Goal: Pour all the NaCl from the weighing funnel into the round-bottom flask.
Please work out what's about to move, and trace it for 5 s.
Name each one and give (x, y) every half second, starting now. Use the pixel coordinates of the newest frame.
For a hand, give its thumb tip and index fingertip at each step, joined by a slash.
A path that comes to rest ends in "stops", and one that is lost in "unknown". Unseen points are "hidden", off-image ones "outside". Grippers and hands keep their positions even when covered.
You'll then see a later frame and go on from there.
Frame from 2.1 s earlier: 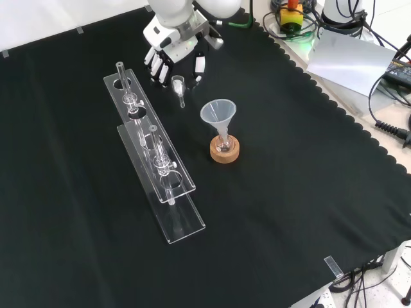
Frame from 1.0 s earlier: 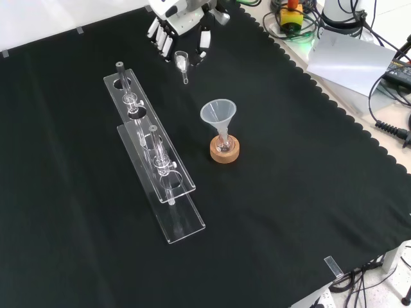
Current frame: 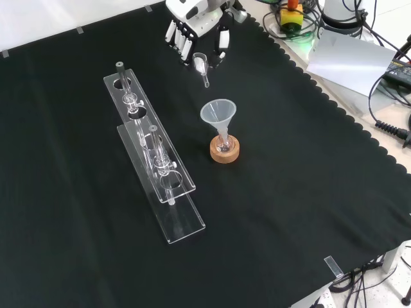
clear glass weighing funnel: (202, 67) (206, 71) (211, 76) (212, 78) (211, 78) (212, 80) (214, 82) (211, 81) (212, 83) (214, 87) (216, 88)
white five-fingered robot hand: (215, 65)/(187, 64) (220, 70)/(191, 69) (224, 74)/(195, 75) (225, 75)/(195, 77) (224, 75)/(195, 79) (225, 75)/(195, 81) (227, 76)/(196, 83) (224, 75)/(193, 84) (225, 76)/(195, 85) (227, 78)/(197, 88) (228, 79)/(199, 90)

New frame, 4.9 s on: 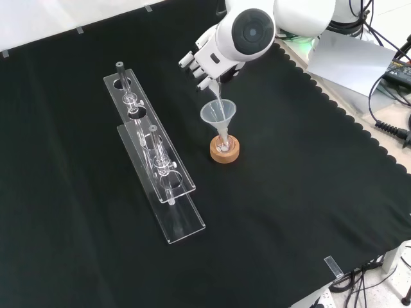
white five-fingered robot hand: (228, 80)/(198, 90) (229, 79)/(199, 90) (229, 78)/(200, 90) (231, 78)/(202, 92) (232, 78)/(204, 93) (232, 78)/(204, 92) (233, 78)/(206, 93) (234, 79)/(207, 94) (235, 78)/(207, 93) (233, 76)/(205, 90) (230, 72)/(201, 86)

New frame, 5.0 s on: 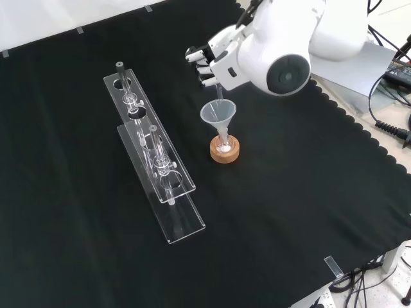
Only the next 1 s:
clear glass weighing funnel: (218, 81) (213, 79) (208, 73)
white five-fingered robot hand: (230, 72)/(201, 86) (225, 69)/(195, 78) (221, 65)/(189, 72)

